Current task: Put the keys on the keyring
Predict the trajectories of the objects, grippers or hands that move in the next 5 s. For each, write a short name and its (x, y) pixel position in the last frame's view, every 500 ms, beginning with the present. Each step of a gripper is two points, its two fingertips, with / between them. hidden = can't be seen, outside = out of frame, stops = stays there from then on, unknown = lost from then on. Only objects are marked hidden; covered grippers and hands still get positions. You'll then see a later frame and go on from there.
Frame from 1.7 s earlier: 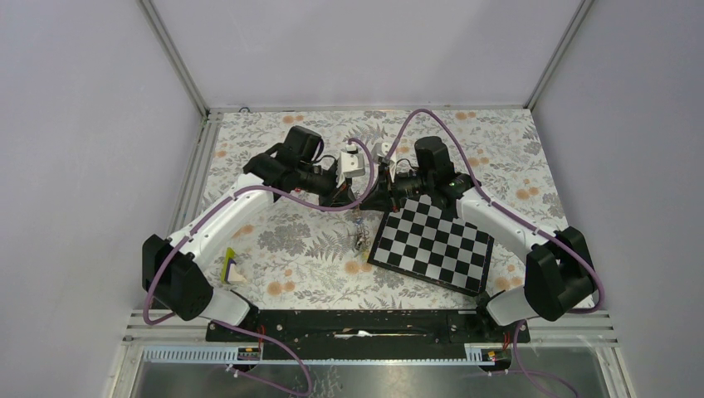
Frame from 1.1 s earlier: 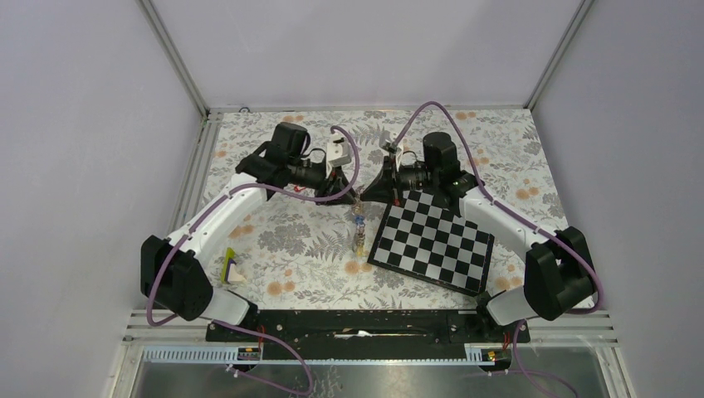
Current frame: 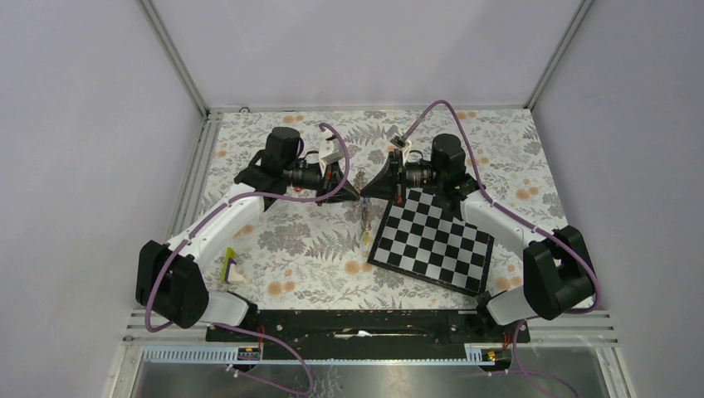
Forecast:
metal keyring with yellow end: (364, 217) (364, 216) (363, 216) (361, 215) (357, 217) (361, 227) (356, 221) (348, 228) (339, 240) stops
blue-tagged key: (365, 207) (366, 206) (367, 206) (367, 207) (364, 204) (365, 229) (356, 222) (347, 225) (337, 232) stops
green-tagged key: (364, 234) (365, 235) (365, 235) (363, 237) (356, 239) (362, 257) (358, 247) (354, 250) (349, 258) stops
black-tagged key: (364, 225) (364, 225) (364, 224) (367, 225) (362, 224) (362, 242) (358, 235) (354, 238) (350, 245) stops
small red-headed key: hidden hidden (360, 187) (359, 190) (357, 194) (359, 208) (352, 202) (342, 209) (333, 220) stops
robot's left gripper: (360, 197)/(360, 198) (359, 198)/(359, 199) (360, 195)/(360, 197) (360, 196)/(360, 196) (356, 198)/(356, 198) (356, 203)/(356, 203) (354, 202)/(354, 202) (338, 215)/(338, 215) (332, 226)/(332, 226) stops
robot's right gripper: (360, 193)/(360, 193) (360, 194)/(360, 194) (360, 194)/(360, 194) (360, 194)/(360, 194) (363, 203)/(364, 194) (366, 204)/(367, 195) (365, 203)/(366, 193) (356, 167)/(360, 157) (322, 170)/(327, 163) (303, 181)/(309, 174) (303, 183)/(309, 178)

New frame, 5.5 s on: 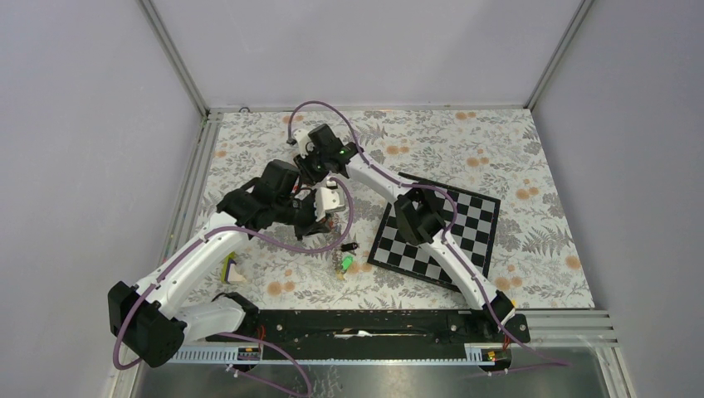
metal keyring with yellow end: (337, 244) (336, 246) (336, 248) (339, 240) (343, 228) (353, 225) (361, 222) (366, 224) (370, 224) (372, 223) (366, 227)
blue-tagged key: (334, 234) (335, 236) (336, 237) (339, 233) (343, 228) (357, 221) (360, 217) stops
green-tagged key: (347, 263) (346, 264) (345, 265) (350, 260) (354, 254) (358, 249) (361, 245) (367, 246) (371, 245) (373, 243) (367, 247)
black-tagged key: (349, 246) (349, 246) (349, 246) (350, 246) (354, 240) (362, 237) (363, 234) (367, 235) (368, 235) (369, 233) (365, 237)
red-tagged key: (297, 189) (302, 189) (307, 189) (322, 156) (358, 160) (374, 191) (373, 203) (373, 204) stops
small red-headed key: (330, 223) (329, 226) (330, 228) (334, 222) (340, 210) (348, 205) (355, 202) (358, 204) stops
robot's left gripper: (331, 230)/(331, 230) (330, 233)/(330, 233) (330, 234)/(330, 234) (335, 226)/(335, 226) (340, 211)/(340, 211) (350, 204)/(350, 204) (359, 199)/(359, 199) (366, 201)/(366, 201) stops
robot's right gripper: (303, 182)/(307, 179) (304, 182)/(305, 180) (307, 179)/(307, 179) (319, 150)/(319, 150) (360, 142)/(360, 142) (374, 184)/(374, 184) (372, 200)/(372, 200) (369, 194)/(369, 194) (373, 192)/(373, 192) stops

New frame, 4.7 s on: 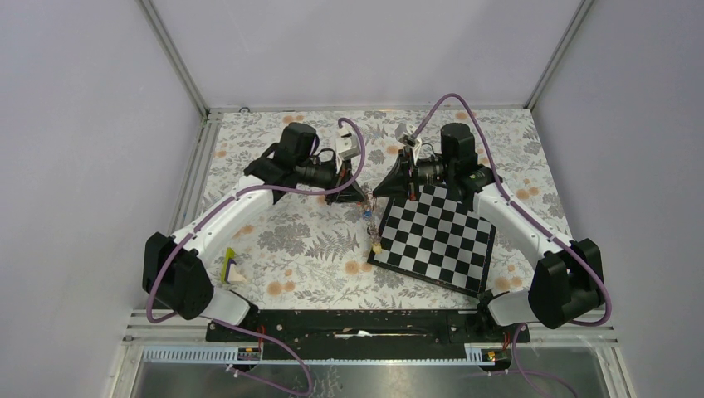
metal keyring with yellow end: (372, 222) (361, 232) (351, 231) (358, 231) (365, 229) stops
blue-tagged key: (367, 213) (360, 226) (359, 222) (362, 223) (365, 225) (362, 222) stops
green-tagged key: (373, 242) (361, 252) (354, 254) (359, 258) (360, 255) (365, 251) stops
black-tagged key: (371, 232) (360, 242) (351, 241) (355, 244) (356, 241) stops
robot's left gripper: (367, 200)/(367, 200) (359, 207)/(359, 207) (351, 204)/(351, 204) (357, 206)/(357, 206) (364, 208)/(364, 208) (360, 203)/(360, 203) stops

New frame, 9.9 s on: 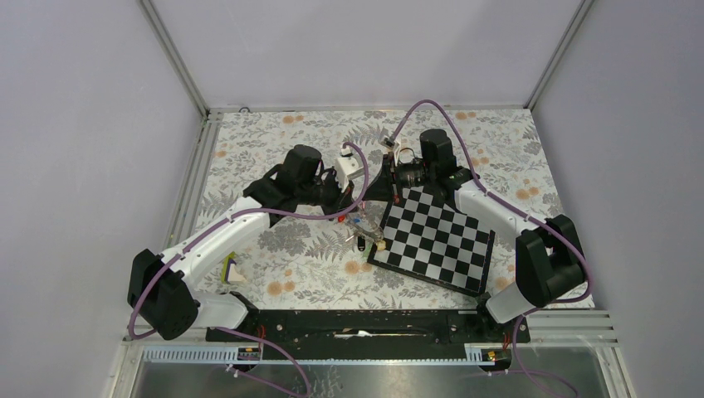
red-tagged key: (364, 206) (365, 207) (370, 205) (377, 203) (381, 203) (375, 205) (372, 208) stops
robot's right gripper: (361, 197)/(361, 197) (361, 198)/(361, 198) (371, 190)/(371, 190) (380, 191)/(380, 191) (379, 193)/(379, 193) (374, 195)/(374, 195) (370, 199)/(370, 199) stops

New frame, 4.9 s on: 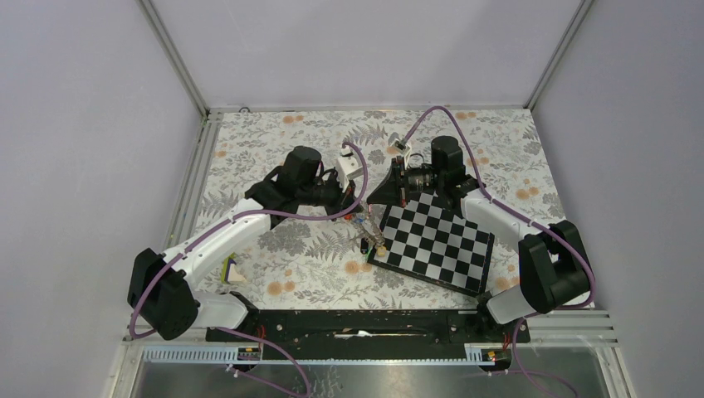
metal keyring with yellow end: (371, 227) (371, 227) (371, 227) (372, 227) (372, 225) (372, 226) (372, 226) (370, 227) (371, 229) (380, 229) (386, 229)
green-tagged key: (370, 253) (370, 253) (370, 253) (370, 253) (368, 250) (368, 250) (368, 250) (368, 250) (369, 250) (378, 248) (385, 246)
black-tagged key: (364, 245) (364, 245) (364, 245) (364, 245) (364, 244) (364, 244) (364, 244) (364, 243) (364, 243) (372, 239) (380, 235)
red-tagged key: (370, 209) (370, 209) (370, 209) (369, 209) (367, 209) (367, 209) (366, 209) (366, 208) (366, 209) (377, 209) (386, 210)
small red-headed key: (348, 217) (348, 217) (347, 217) (347, 217) (345, 218) (347, 217) (349, 216) (352, 215) (357, 214) (363, 213) (366, 212)
robot's left gripper: (363, 209)/(363, 209) (363, 209)/(363, 209) (363, 210)/(363, 210) (363, 210)/(363, 210) (363, 210)/(363, 210) (363, 211)/(363, 211) (363, 210)/(363, 210) (364, 208)/(364, 208) (366, 211)/(366, 211) (376, 211)/(376, 211) (380, 206)/(380, 206)
robot's right gripper: (367, 200)/(367, 200) (367, 200)/(367, 200) (367, 201)/(367, 201) (367, 201)/(367, 201) (366, 199)/(366, 199) (366, 200)/(366, 200) (366, 201)/(366, 201) (366, 204)/(367, 201) (381, 196)/(382, 190) (388, 201)/(389, 191) (390, 206)/(390, 196)

